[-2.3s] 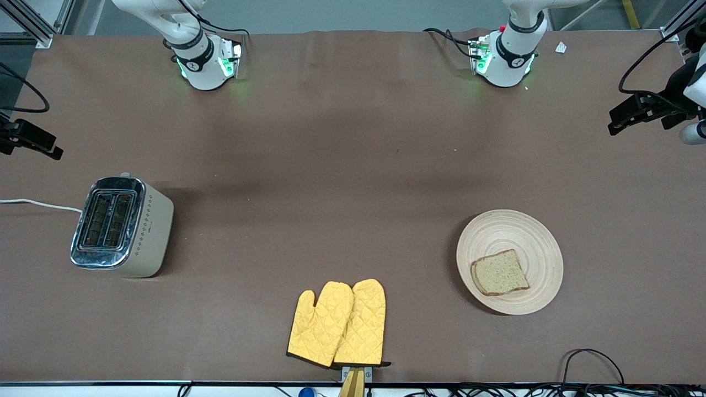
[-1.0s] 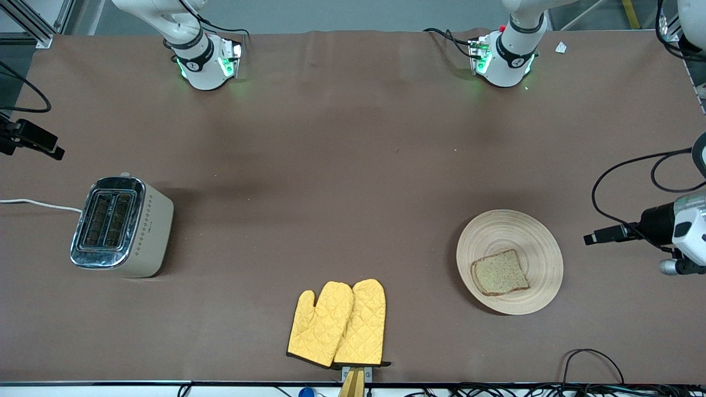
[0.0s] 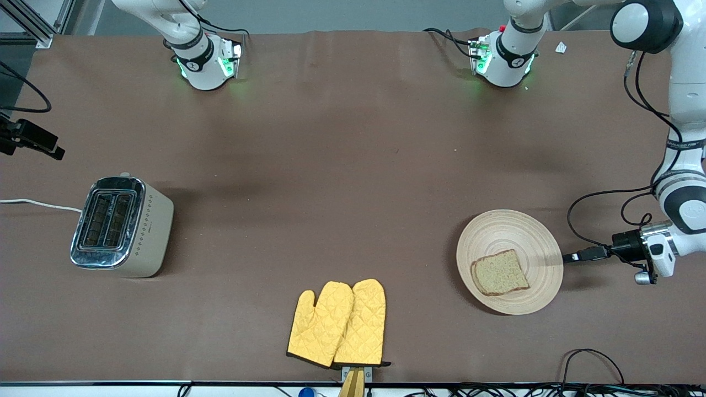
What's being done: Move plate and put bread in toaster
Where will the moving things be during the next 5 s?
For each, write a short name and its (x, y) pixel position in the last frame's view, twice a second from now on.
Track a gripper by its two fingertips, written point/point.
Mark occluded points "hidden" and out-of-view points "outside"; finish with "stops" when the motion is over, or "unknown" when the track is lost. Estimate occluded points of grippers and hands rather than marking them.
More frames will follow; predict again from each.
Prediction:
round wooden plate: (510, 261) (510, 261) (510, 261) (500, 256) (463, 240) (400, 229) (355, 226) (334, 226) stops
slice of bread: (500, 272) (500, 272) (500, 272) (489, 267) (449, 248) (385, 238) (340, 235) (320, 235) stops
robot's left gripper: (564, 260)/(570, 259) (554, 260)/(557, 262) (550, 261)/(551, 262) (546, 260)/(547, 261) (509, 251)/(509, 252) (432, 241)/(432, 242) (392, 238)/(393, 239) (372, 235)/(376, 237) (428, 262)/(441, 262) (515, 241)/(541, 243) (578, 199)/(619, 199)
robot's right gripper: (16, 150)/(61, 155) (16, 150)/(61, 155) (17, 151)/(62, 155) (47, 155)/(89, 154) (122, 192)/(161, 191) (171, 227)/(207, 225) (215, 248)/(249, 247) (258, 251)/(289, 250) (280, 243)/(307, 243) (290, 239)/(309, 239) (291, 237)/(308, 237)

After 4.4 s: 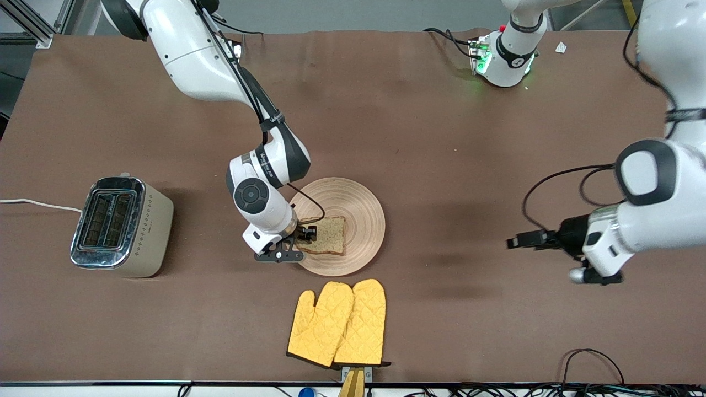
slice of bread: (320, 235) (322, 235) (323, 236) (307, 240) (250, 245) (164, 235) (116, 226) hidden hidden hidden hidden
robot's left gripper: (505, 245)/(529, 247) (571, 203)/(611, 204) (624, 156)/(673, 153) (622, 129)/(671, 125) (612, 129)/(660, 126) (601, 128)/(649, 127) (601, 130)/(649, 128) stops
robot's right gripper: (290, 239)/(309, 239) (290, 238)/(307, 238) (295, 235)/(307, 235) (291, 238)/(293, 238) (232, 242)/(234, 242) (136, 218)/(138, 219) (61, 201)/(64, 202) (59, 202)/(62, 202) (62, 212)/(64, 212) (67, 215)/(70, 215) (90, 220)/(92, 220)

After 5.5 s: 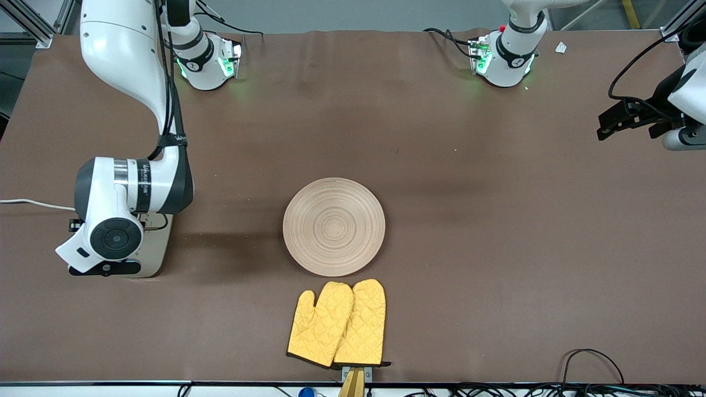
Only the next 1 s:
robot's right gripper: (95, 220)/(115, 221) (85, 210)/(132, 214) (43, 180)/(94, 181)

